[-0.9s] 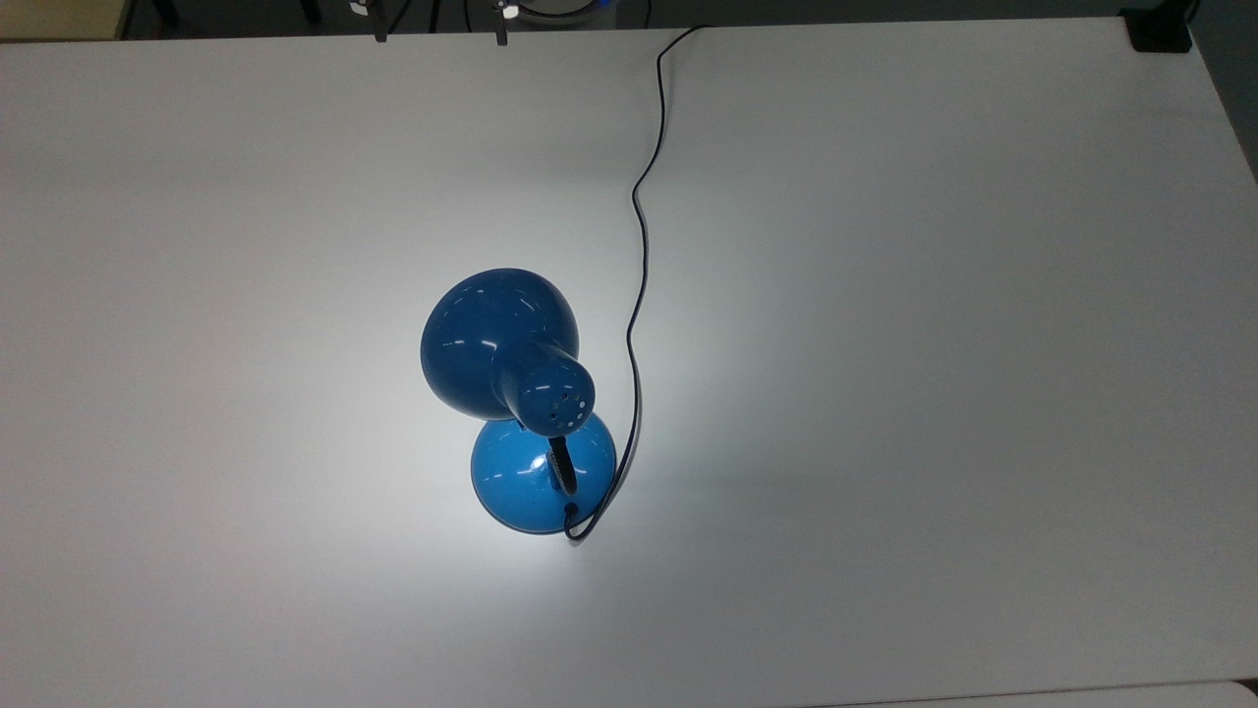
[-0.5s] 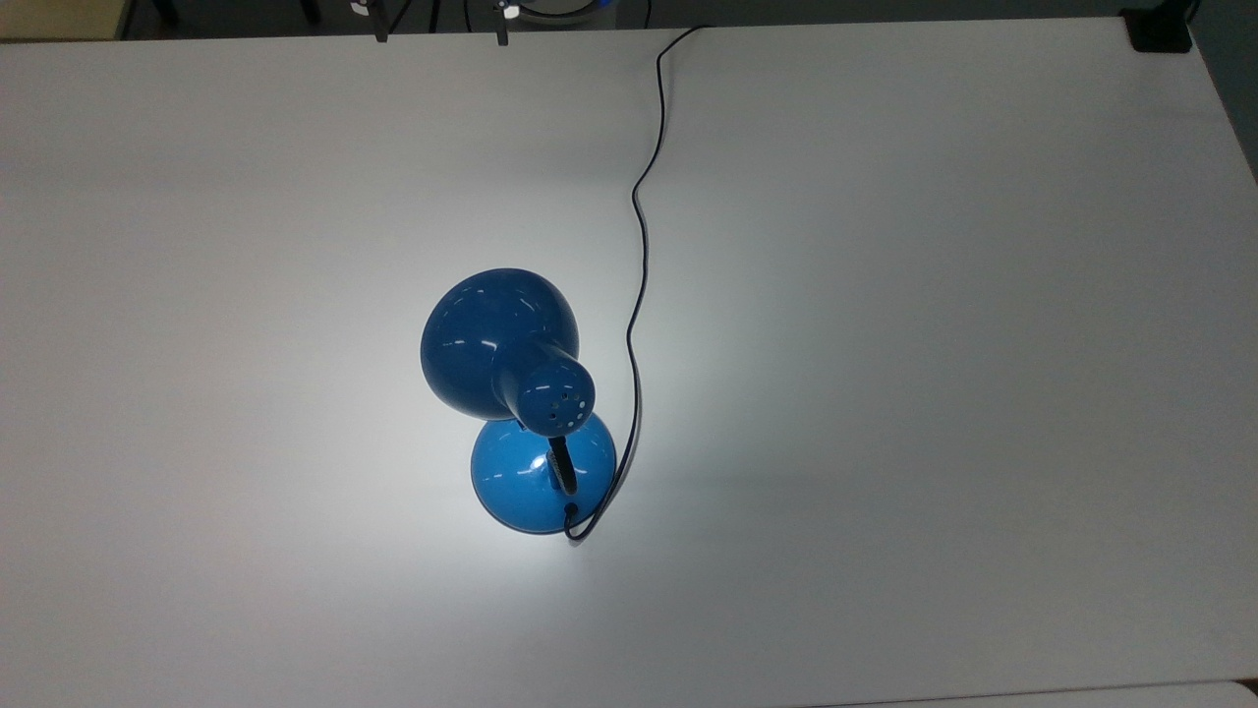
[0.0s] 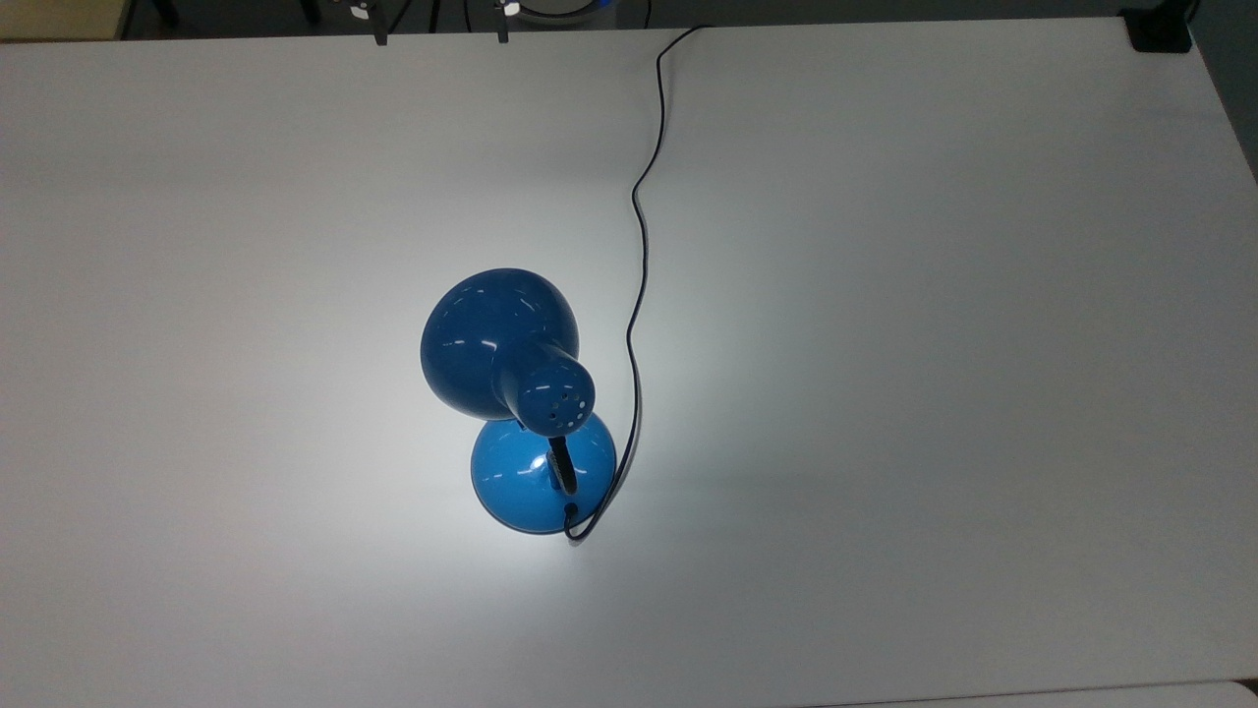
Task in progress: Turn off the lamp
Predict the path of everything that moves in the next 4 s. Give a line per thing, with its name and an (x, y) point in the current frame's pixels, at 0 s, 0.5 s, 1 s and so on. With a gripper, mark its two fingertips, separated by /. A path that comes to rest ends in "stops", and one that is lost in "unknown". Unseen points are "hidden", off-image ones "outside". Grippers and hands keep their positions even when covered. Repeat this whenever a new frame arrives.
black robot gripper: (381, 43)/(503, 41) (362, 104)/(475, 75) (433, 228)/(461, 220) (469, 344)/(476, 342) (497, 395)/(504, 393) (513, 422)/(521, 420) (519, 429)/(527, 427) (490, 322)/(518, 311) (462, 220)/(507, 203)

